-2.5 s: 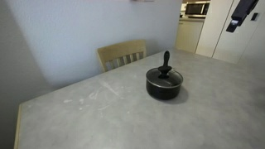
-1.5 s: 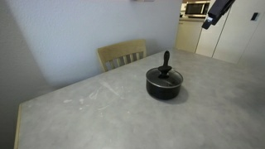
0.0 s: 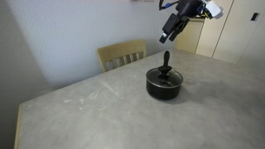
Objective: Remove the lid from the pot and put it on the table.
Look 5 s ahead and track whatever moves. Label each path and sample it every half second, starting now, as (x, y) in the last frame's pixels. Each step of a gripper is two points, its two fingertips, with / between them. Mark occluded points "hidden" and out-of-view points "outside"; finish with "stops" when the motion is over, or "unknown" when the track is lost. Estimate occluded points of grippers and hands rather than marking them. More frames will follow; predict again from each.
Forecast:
gripper: (170, 40)/(162, 42) (172, 40)/(171, 44) (174, 44)/(180, 48) (171, 52)/(179, 56) (165, 55)/(173, 59) (163, 56)/(170, 61) (159, 59)/(165, 65) (157, 62)/(162, 69) (159, 65)/(164, 73) (159, 67)/(165, 74) (160, 70)/(163, 74)

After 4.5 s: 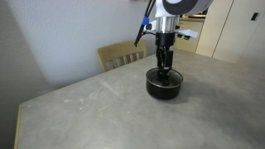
glass lid with black knob: (164, 77) (164, 76) (164, 75) (164, 74) (165, 68) (169, 64) (173, 61) (179, 58) (194, 52) (201, 53) (203, 58)
gripper: (159, 67)/(165, 74) (160, 70)/(163, 74) (160, 70)/(162, 74) (160, 70)/(163, 73) (161, 63)/(164, 66) (164, 56)/(167, 58) (165, 54)/(169, 57) (174, 53)/(178, 55) (191, 47)/(196, 49) (200, 46)/(207, 47) (200, 53)/(206, 55)

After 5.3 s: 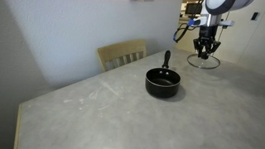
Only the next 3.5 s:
glass lid with black knob: (204, 60) (203, 67) (201, 71) stops
gripper: (200, 57)/(206, 59) (199, 64)/(205, 65) (198, 68)/(203, 69) (197, 68)/(203, 70) (196, 67)/(204, 70) (192, 63)/(206, 66) (191, 51)/(205, 54) (192, 41)/(207, 44)

